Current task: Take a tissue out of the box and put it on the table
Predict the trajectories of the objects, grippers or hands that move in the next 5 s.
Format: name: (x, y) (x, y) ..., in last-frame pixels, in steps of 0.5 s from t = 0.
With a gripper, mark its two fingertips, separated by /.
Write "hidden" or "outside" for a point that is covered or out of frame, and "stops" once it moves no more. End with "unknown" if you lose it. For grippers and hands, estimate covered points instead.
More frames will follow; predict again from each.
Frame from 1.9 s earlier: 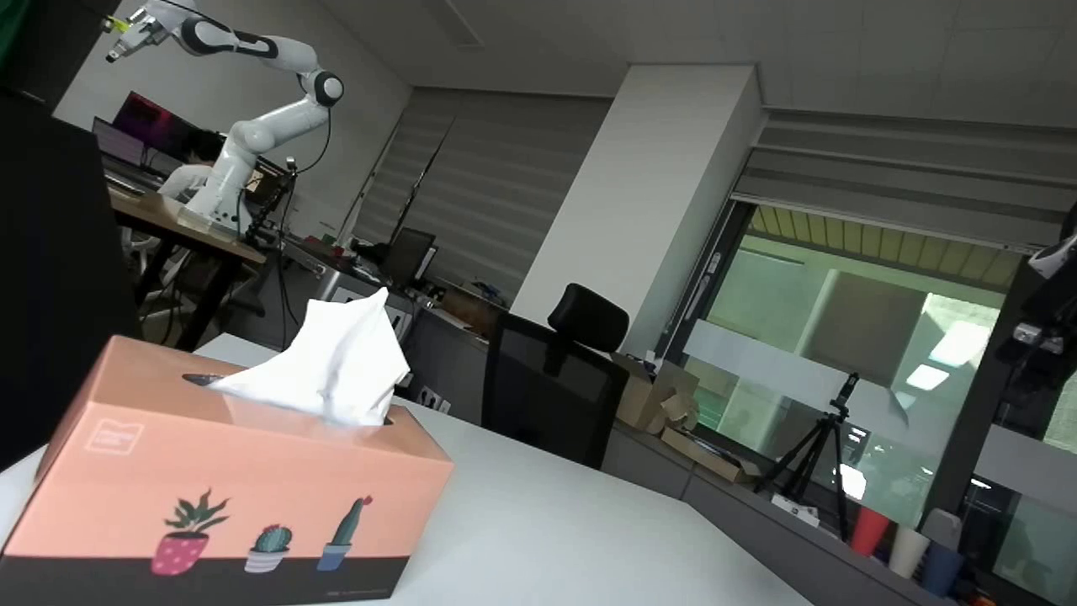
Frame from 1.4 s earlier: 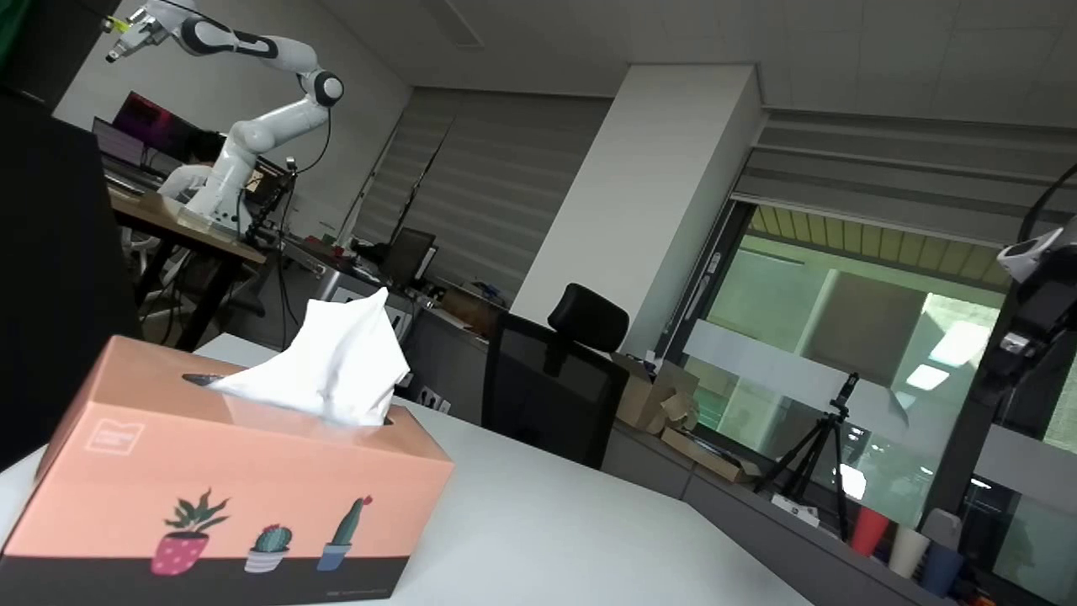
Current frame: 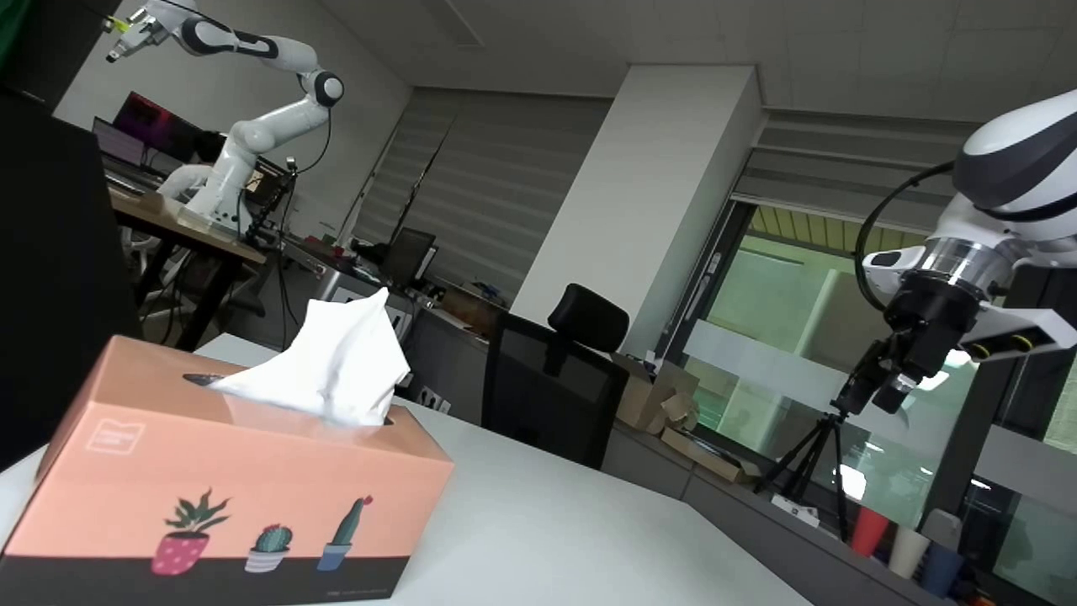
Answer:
gripper: (851, 409)/(883, 409) (850, 410)/(883, 410) (794, 393)/(819, 398) (698, 376)/(714, 381) (607, 359)/(622, 363) (567, 351)/(582, 352) (568, 351)/(583, 352) (565, 351)/(580, 352) (514, 341)/(524, 344) (438, 337)/(448, 336) (408, 334)/(422, 330)

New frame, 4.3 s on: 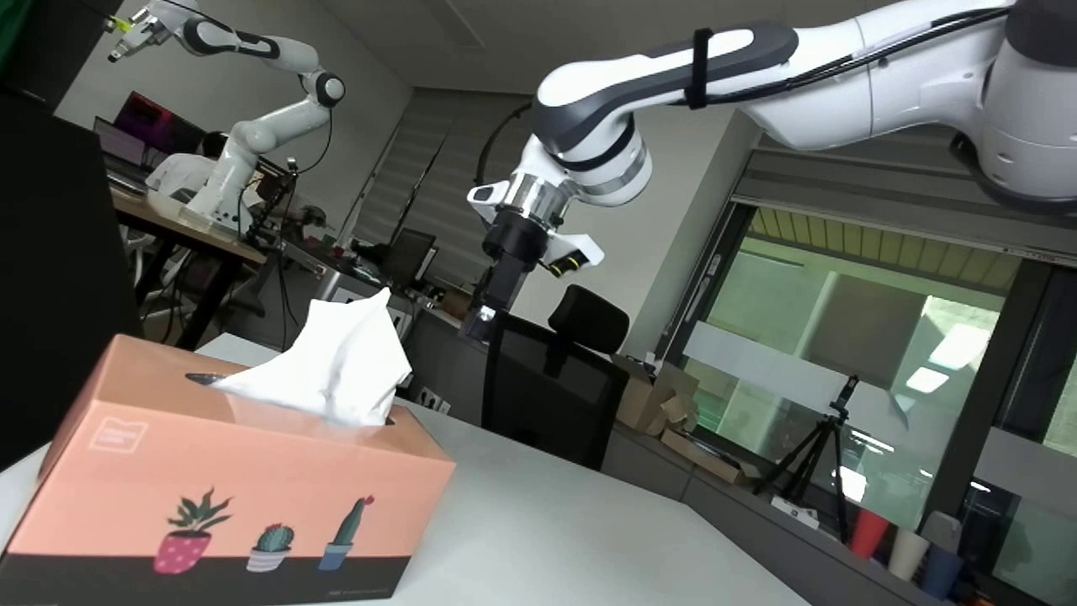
white tissue: (330, 364) (330, 364) (330, 364) (330, 364) (330, 364) (330, 364) (330, 364) (330, 363) (333, 361) (340, 355) (350, 345)
gripper: (462, 340)/(471, 340) (408, 334)/(421, 330) (410, 334)/(423, 330) (408, 334)/(421, 331) (380, 313)/(396, 306) (381, 313)/(406, 290) (352, 322)/(361, 290) (316, 334)/(305, 318) (327, 332)/(327, 329) (354, 324)/(354, 323) (407, 269)/(407, 268)

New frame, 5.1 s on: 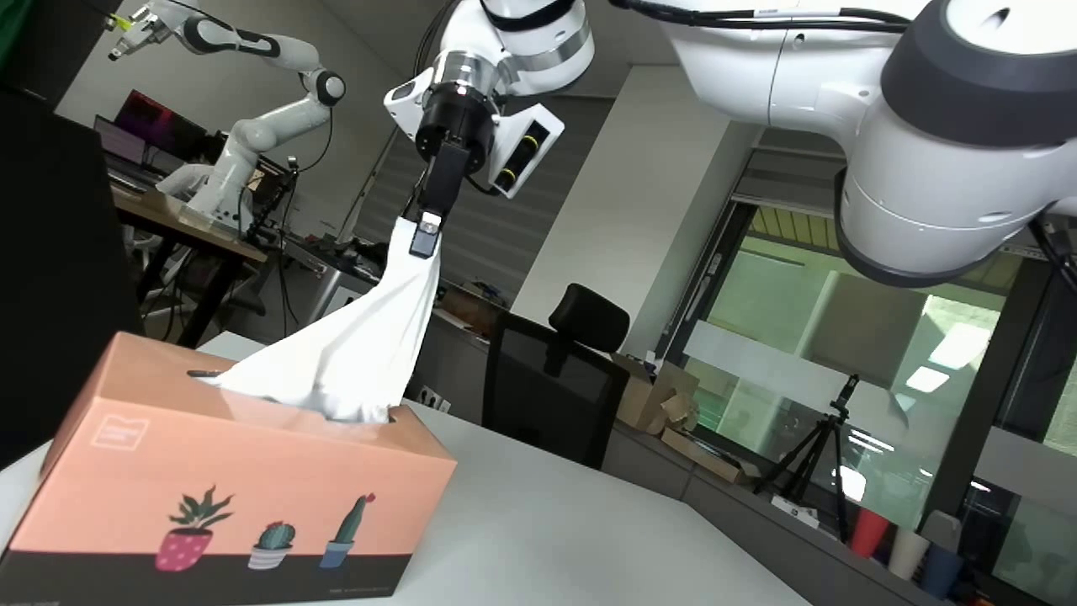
white tissue: (352, 343) (369, 332) (431, 313) (494, 314) (499, 311) (496, 311) (507, 304) (529, 289) (578, 304) (630, 320) (677, 334)
gripper: (416, 261)/(416, 260) (477, 240)/(477, 240) (512, 237)/(512, 237) (526, 229)/(526, 229) (525, 229)/(525, 229) (525, 229)/(526, 229) (525, 230)/(525, 229) (566, 226)/(566, 226) (651, 253)/(651, 252) (699, 274)/(699, 274) (698, 274)/(698, 273)

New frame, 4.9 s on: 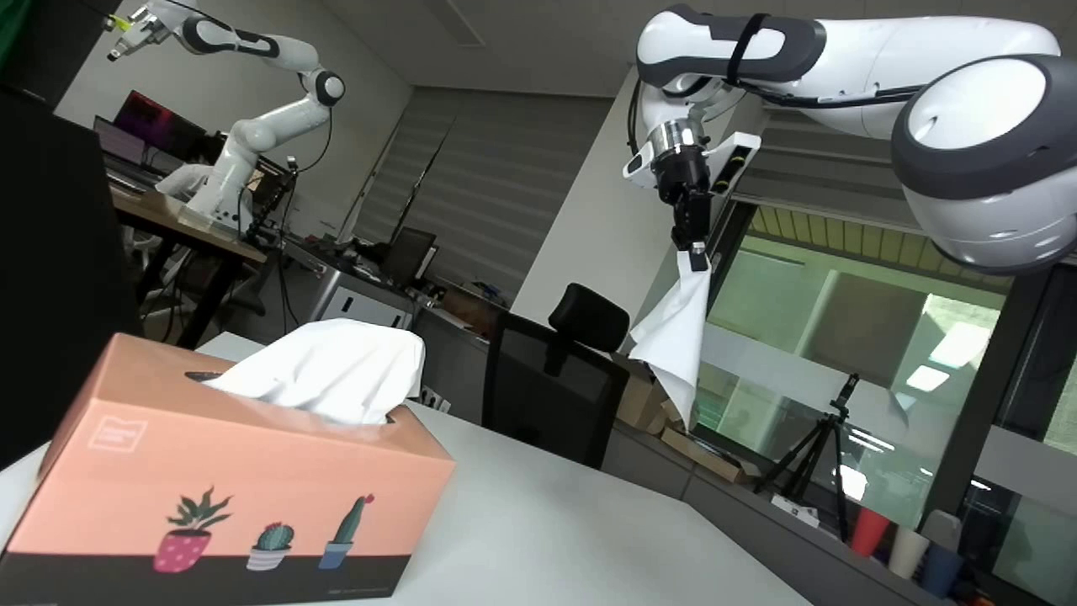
white tissue: (675, 335) (690, 330) (727, 325) (749, 321) (754, 316) (747, 318) (740, 319) (738, 324) (740, 332) (730, 344) (717, 358)
gripper: (698, 274)/(698, 273) (707, 275)/(708, 275) (757, 264)/(758, 264) (779, 255)/(779, 254) (780, 254)/(780, 253) (780, 254)/(780, 253) (772, 256)/(772, 256) (760, 264)/(760, 264) (766, 273)/(766, 273) (757, 284)/(758, 284) (745, 302)/(745, 302)

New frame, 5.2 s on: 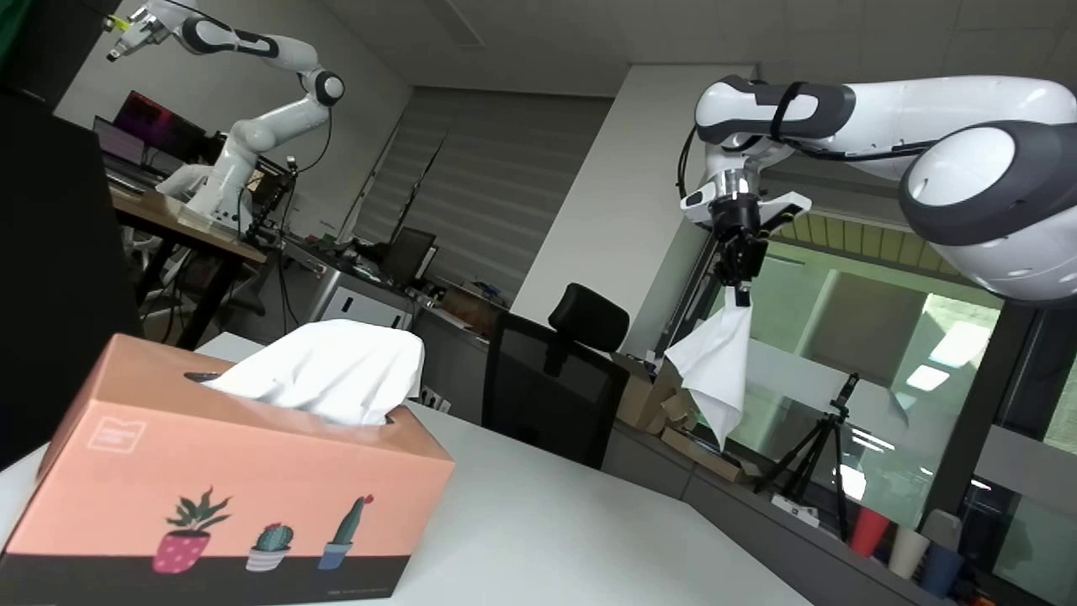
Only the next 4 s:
white tissue: (712, 364) (698, 409) (701, 458) (701, 474) (698, 492) (702, 537) (712, 551) (702, 551) (692, 559)
gripper: (741, 309)/(741, 308) (722, 351)/(722, 351) (725, 408)/(725, 408) (728, 421)/(728, 421) (723, 435)/(723, 435) (713, 496)/(713, 496) (709, 510)/(714, 511) (692, 479)/(704, 481) (673, 436)/(688, 437)

